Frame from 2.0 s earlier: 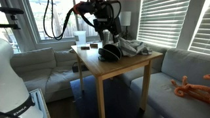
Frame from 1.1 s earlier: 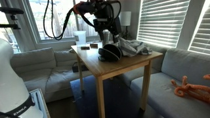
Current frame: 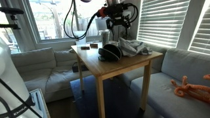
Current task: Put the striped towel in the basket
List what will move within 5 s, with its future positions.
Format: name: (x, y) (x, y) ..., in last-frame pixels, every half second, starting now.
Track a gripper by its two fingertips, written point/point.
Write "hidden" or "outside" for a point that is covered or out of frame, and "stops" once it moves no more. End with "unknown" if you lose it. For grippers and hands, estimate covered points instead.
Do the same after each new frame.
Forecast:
grey and white striped towel: (133, 48) (133, 48) (134, 48) (134, 48) (134, 46) (137, 32) (147, 28) (167, 44) (182, 70) (178, 86) (168, 92)
gripper: (127, 34)/(115, 35) (129, 41)/(118, 42) (132, 46)/(122, 47) (128, 47)/(124, 47) (128, 41)/(128, 41) (137, 20)/(136, 20) outside outside outside (201, 41)/(199, 41) (187, 69)/(186, 68)

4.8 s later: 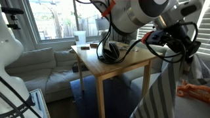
grey and white striped towel: (167, 92) (168, 92) (169, 92) (174, 89) (182, 86) (189, 88) (191, 91) (180, 95) (177, 100) (179, 107) (176, 110)
black case with white trim: (111, 52) (114, 52) (117, 52) (118, 52) (118, 51) stops
gripper: (189, 62)/(188, 61) (189, 66)/(188, 66) (188, 62)/(187, 61) (191, 57)/(190, 57) (205, 41)/(204, 41) outside (209, 50)/(208, 49) (204, 60)/(203, 60) (195, 78)/(194, 78) (190, 89)/(190, 89) (188, 93)/(187, 93)

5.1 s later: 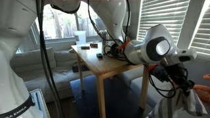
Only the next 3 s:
grey and white striped towel: (176, 110) (168, 113) (159, 115) (153, 117) stops
black case with white trim: (118, 50) (120, 49) (122, 48) (124, 47) (125, 47) stops
gripper: (187, 94)/(186, 93) (176, 98)/(175, 98) (169, 100)/(168, 98) (186, 96)/(175, 89) (192, 73)/(172, 66) (172, 47)/(152, 45) (142, 35)/(125, 35)

